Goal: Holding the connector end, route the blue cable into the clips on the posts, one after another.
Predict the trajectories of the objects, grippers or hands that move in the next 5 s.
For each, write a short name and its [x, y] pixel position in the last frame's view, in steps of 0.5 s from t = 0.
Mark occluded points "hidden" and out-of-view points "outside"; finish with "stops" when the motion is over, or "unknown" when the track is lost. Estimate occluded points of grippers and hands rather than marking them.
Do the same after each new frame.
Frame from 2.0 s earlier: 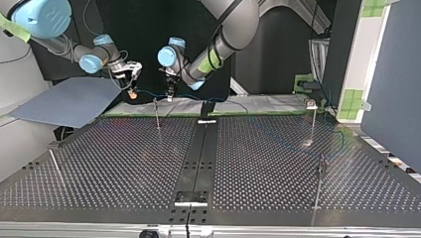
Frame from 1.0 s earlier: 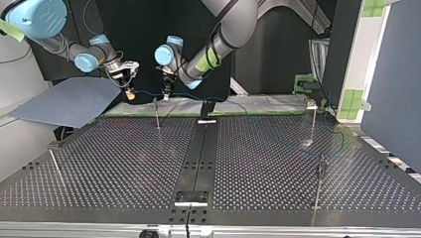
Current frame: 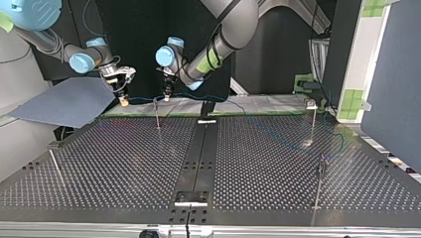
robot's left gripper: [166, 98] [163, 100] [167, 97] [169, 98] [161, 92] [164, 99] [167, 107] [169, 113] [169, 115] stops
robot's right gripper: [126, 100] [126, 100] [125, 99] [125, 100] [123, 100] [125, 100] [124, 105] [122, 103] [123, 107] [125, 112] [125, 117]

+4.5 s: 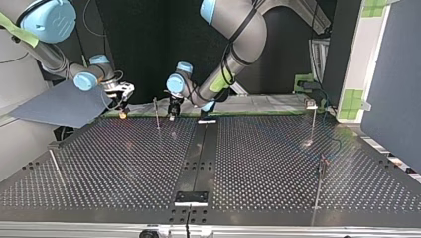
blue cable: [243, 126] [244, 124] [246, 123] [248, 121] [251, 118] stops
robot's left gripper: [171, 118] [170, 118] [170, 116] [172, 110] [165, 107] [162, 96] [163, 91] [159, 94] [158, 94] [158, 95] [154, 94]

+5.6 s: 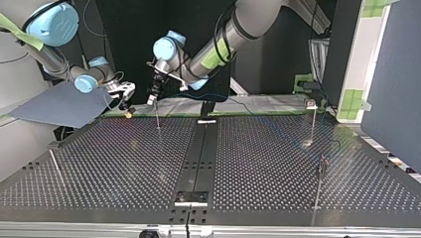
blue cable: [253, 115] [253, 115] [253, 115] [253, 115] [253, 115] [252, 114] [250, 115] [241, 119] [238, 118] stops
robot's left gripper: [150, 99] [152, 106] [168, 119] [168, 107] [174, 99] [184, 84] [196, 66] [212, 54] [225, 44] stops
robot's right gripper: [131, 112] [132, 112] [132, 112] [133, 112] [133, 112] [129, 110] [126, 108] [113, 108] [107, 118] stops

